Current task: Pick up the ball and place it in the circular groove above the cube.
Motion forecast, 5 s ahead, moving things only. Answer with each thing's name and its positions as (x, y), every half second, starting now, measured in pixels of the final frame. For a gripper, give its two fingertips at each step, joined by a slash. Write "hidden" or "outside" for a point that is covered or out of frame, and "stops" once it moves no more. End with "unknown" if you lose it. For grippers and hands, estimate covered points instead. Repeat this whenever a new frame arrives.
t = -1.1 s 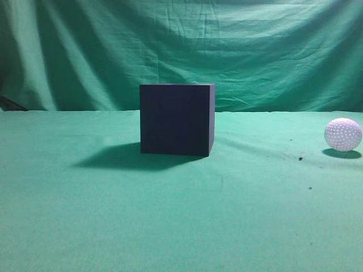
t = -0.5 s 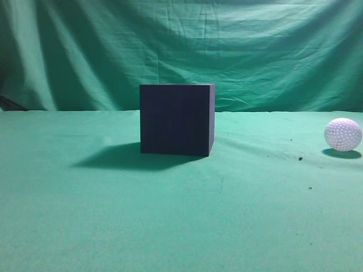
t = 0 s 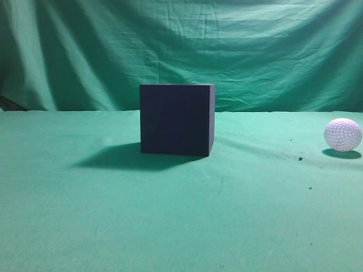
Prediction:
white dimpled ball: (343, 135) (343, 135) (343, 135) (343, 135) (343, 135) (343, 135) (343, 135) (334, 122) (324, 108) (198, 21) (184, 65)
robot's right gripper: outside outside outside outside outside outside (325, 117)/outside (317, 139)/(355, 138) (304, 119)/(328, 121) (182, 28)/(203, 33) (167, 67)/(188, 71)

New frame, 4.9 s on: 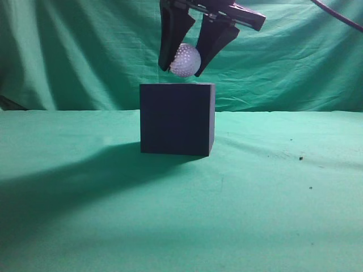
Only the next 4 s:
white dimpled ball: (184, 60) (181, 84) stops
robot's right gripper: (168, 67)/(189, 71) (155, 63)/(194, 68) outside outside stops

